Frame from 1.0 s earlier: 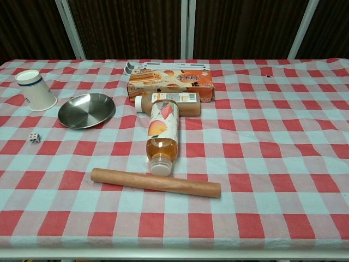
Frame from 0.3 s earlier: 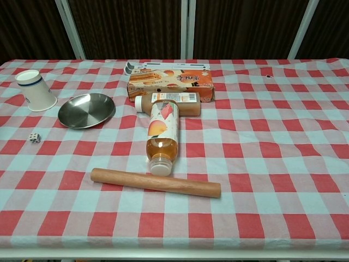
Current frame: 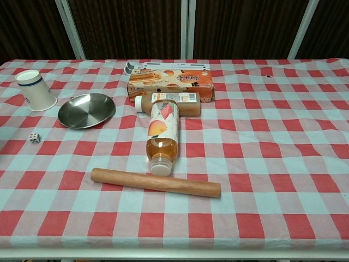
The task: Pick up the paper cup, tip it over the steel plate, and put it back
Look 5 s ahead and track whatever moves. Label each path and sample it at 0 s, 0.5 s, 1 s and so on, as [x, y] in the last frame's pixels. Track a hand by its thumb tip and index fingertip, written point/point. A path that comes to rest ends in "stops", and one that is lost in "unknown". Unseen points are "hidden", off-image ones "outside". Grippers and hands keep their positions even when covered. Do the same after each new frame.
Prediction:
white die: [35, 138] [35, 138] [34, 138] [38, 133] [73, 114] [90, 118] [91, 118] [91, 118] [91, 118] [91, 118] hidden
white paper cup with blue stripe: [36, 91] [36, 91] [36, 91] [36, 91] [36, 91] [36, 91] [36, 91] [36, 91] [38, 92] [63, 85] [83, 97]
black and silver robot hand: outside [26, 139]/[34, 116] [34, 145]/[38, 131] [40, 138]/[41, 128] [73, 119]/[75, 109] [63, 107]/[69, 82] [28, 97]/[28, 71] [34, 92]/[33, 69] [41, 90]/[37, 71] [66, 84]/[62, 61] [87, 98]/[87, 76]

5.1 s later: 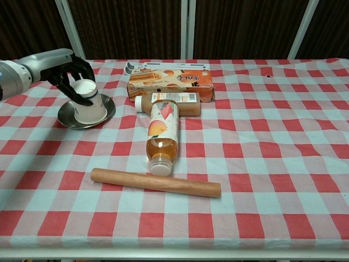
white paper cup with blue stripe: [88, 102] [82, 99] [89, 104] [86, 102] [78, 97] [77, 98] [76, 97] [75, 96] [86, 102] [64, 88] [29, 76]
black and silver robot hand: [92, 104]/[94, 82] [86, 99]/[85, 79] [92, 105]/[94, 84] [89, 103]/[90, 82] [82, 98]/[82, 77] [81, 99]/[82, 78] [80, 99]/[81, 78] [79, 97]/[79, 76] [88, 103]/[90, 82] [68, 89]/[66, 67] [33, 75]/[27, 54]

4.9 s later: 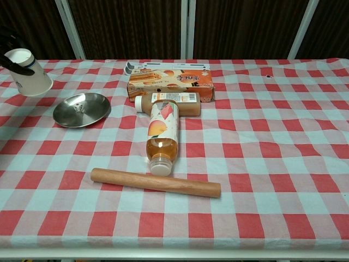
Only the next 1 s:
white paper cup with blue stripe: [28, 73] [31, 92] [29, 93]
black and silver robot hand: [34, 73]/[27, 50] [31, 87]/[27, 69] outside

